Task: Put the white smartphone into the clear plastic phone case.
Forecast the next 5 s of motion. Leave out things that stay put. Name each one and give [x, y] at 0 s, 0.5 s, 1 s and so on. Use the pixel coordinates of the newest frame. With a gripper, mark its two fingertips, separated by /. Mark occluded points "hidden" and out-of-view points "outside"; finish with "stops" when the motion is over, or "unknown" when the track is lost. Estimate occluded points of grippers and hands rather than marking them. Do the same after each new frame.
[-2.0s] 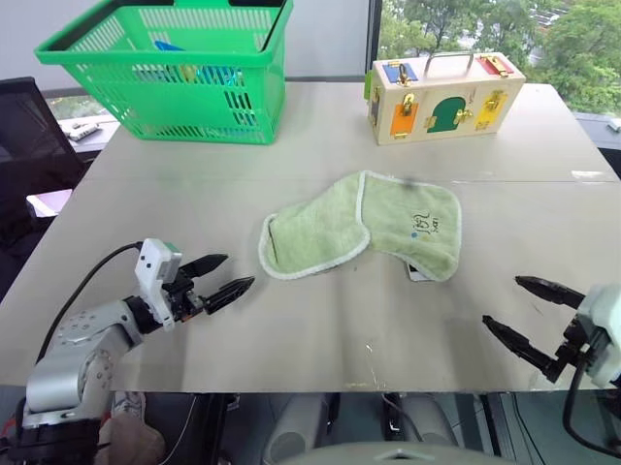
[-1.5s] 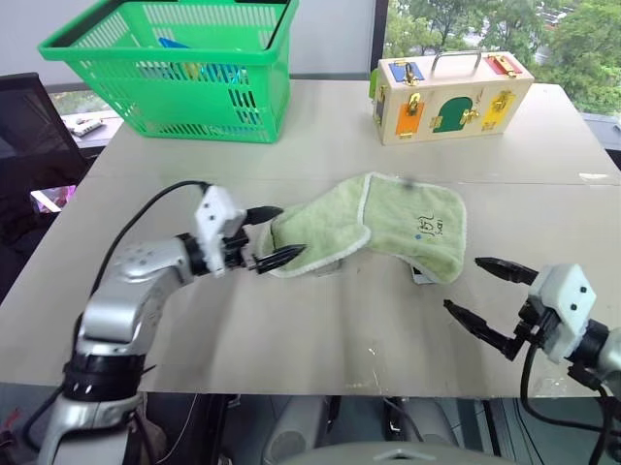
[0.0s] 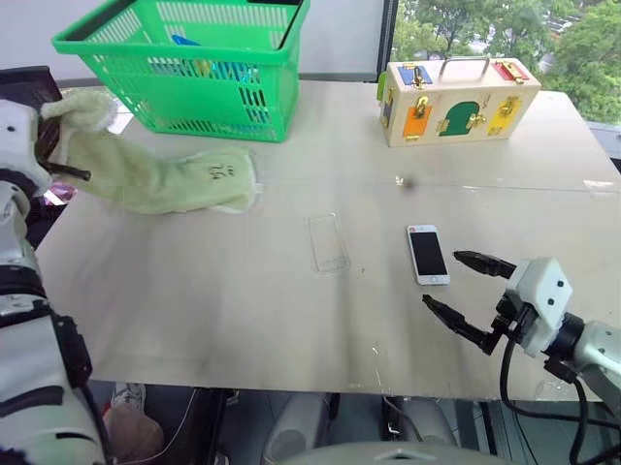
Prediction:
light green towel: [146, 169] [170, 191] [176, 193] stops
clear plastic phone case: [328, 243] [315, 244] [319, 243] [321, 243] [303, 242] [305, 249] [306, 249] [305, 250] [300, 248] [365, 261] [378, 269]
white smartphone: [427, 255] [415, 252] [420, 252] [423, 253] [419, 252] [422, 252] [423, 253] [424, 253] [455, 265] stops
left gripper: [60, 122]/[60, 128] [173, 191]/[200, 199] [271, 208]/[278, 242] [309, 229]/[299, 263] [313, 253]/[312, 257] [341, 266]/[340, 270] [331, 257]/[332, 271] [309, 247]/[313, 273] [304, 258]/[304, 262] [364, 274]/[364, 278] [377, 282]/[377, 286]
right gripper: [453, 254]/[422, 296] [450, 264]/[421, 307] [451, 255]/[420, 301] [464, 272]/[432, 321] [467, 276]/[431, 325] [444, 262]/[410, 299] [443, 255]/[412, 280] [438, 252]/[412, 271] [470, 264]/[445, 279] [479, 274]/[477, 279] [486, 264]/[454, 285]

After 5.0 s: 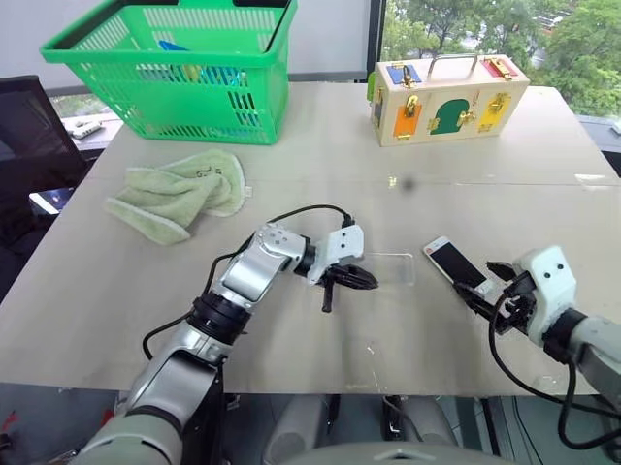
clear plastic phone case: [378, 269] [374, 269] [372, 269] [372, 270] [376, 271] [377, 272] [379, 274] [378, 278] [375, 292] stops
white smartphone: [458, 267] [459, 265] [455, 258] [424, 250] [386, 263] [385, 268] [384, 274] [385, 279] [382, 291] [383, 292] [381, 295]
left gripper: [377, 282]/[377, 286] [348, 261]/[354, 282] [322, 245]/[334, 276] [311, 243]/[324, 273] [307, 243]/[322, 272] [306, 247]/[321, 275] [305, 250]/[320, 278] [305, 252]/[320, 282] [305, 255]/[319, 284] [305, 258]/[318, 287] [305, 260]/[318, 290]
right gripper: [486, 264]/[454, 285] [482, 262]/[452, 281] [473, 256]/[448, 275] [439, 244]/[422, 269] [399, 248]/[389, 282] [396, 251]/[391, 287] [393, 255]/[392, 292] [391, 255]/[390, 293] [385, 252]/[380, 287] [370, 264]/[369, 268] [368, 275]/[367, 279]

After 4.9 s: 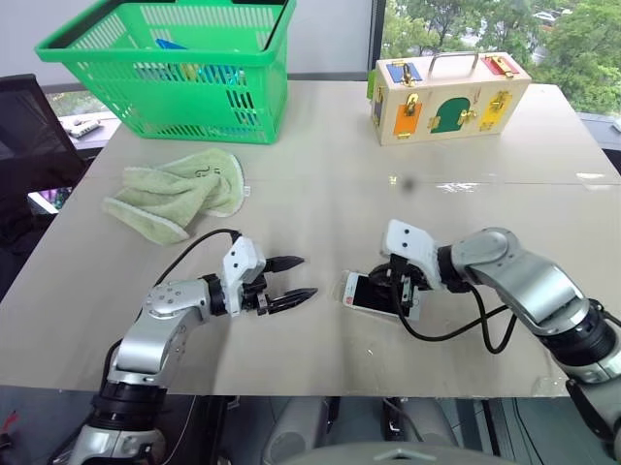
light green towel: [176, 193] [176, 193] [176, 193] [176, 193] [174, 195] [172, 197] [171, 199] [171, 199] [171, 199] [171, 199] [178, 205]
clear plastic phone case: [374, 294] [374, 294] [374, 295] [375, 295] [370, 291] [363, 285] [364, 270] [366, 265] stops
white smartphone: [381, 295] [381, 295] [382, 296] [383, 297] [375, 292] [365, 284] [364, 268] [366, 264] stops
left gripper: [305, 260]/[318, 290] [305, 263]/[319, 293] [309, 266]/[320, 293] [322, 280]/[323, 288] [323, 282]/[323, 286] [322, 281]/[322, 285] [327, 278]/[327, 282] [328, 271]/[328, 275] [324, 264]/[324, 268] [346, 263]/[346, 267] [350, 267]/[350, 271]
right gripper: [370, 274]/[369, 278] [359, 280]/[358, 284] [364, 286]/[363, 290] [413, 291]/[413, 295] [414, 290]/[414, 294] [402, 287]/[402, 291] [400, 267]/[400, 271] [403, 267]/[403, 271] [407, 264]/[407, 268] [386, 263]/[386, 267] [377, 266]/[377, 270]

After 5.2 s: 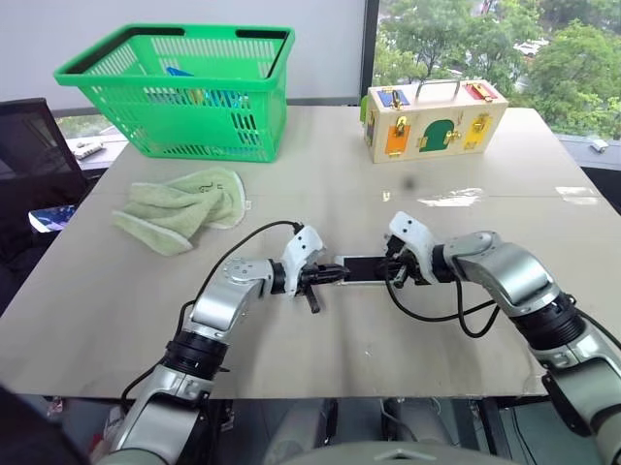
light green towel: [181, 208] [190, 211] [195, 206] [189, 201] [182, 199] stops
left gripper: [349, 269]/[349, 273] [351, 270]/[351, 274] [351, 271]/[351, 275] [353, 270]/[353, 274] [355, 267]/[355, 271] [355, 267]/[355, 271] [347, 264]/[347, 268] [338, 260]/[338, 264] [337, 261]/[337, 264] [339, 263]/[339, 267] [343, 258]/[343, 262]
right gripper: [375, 268]/[375, 272] [376, 273]/[376, 276] [396, 275]/[396, 279] [417, 275]/[417, 279] [410, 258]/[410, 262] [398, 257]/[398, 261] [396, 256]/[396, 259] [394, 254]/[394, 258] [403, 254]/[403, 258] [410, 266]/[410, 270] [415, 261]/[415, 264]

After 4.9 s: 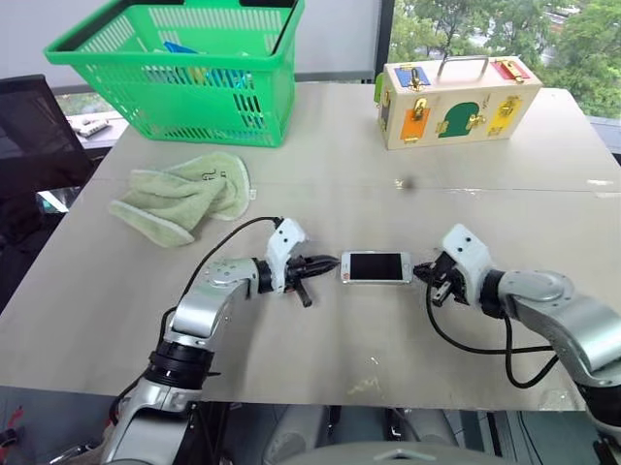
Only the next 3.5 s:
left gripper: [341, 260]/[341, 264] [350, 259]/[350, 263] [356, 267]/[356, 271] [358, 272]/[358, 276] [358, 274]/[358, 278] [360, 274]/[360, 278] [357, 270]/[357, 274] [355, 253]/[355, 257]
right gripper: [413, 268]/[413, 272] [409, 249]/[409, 253] [386, 260]/[386, 264] [382, 260]/[382, 264] [378, 264]/[378, 268] [385, 265]/[385, 269] [396, 269]/[396, 273] [394, 254]/[394, 258]

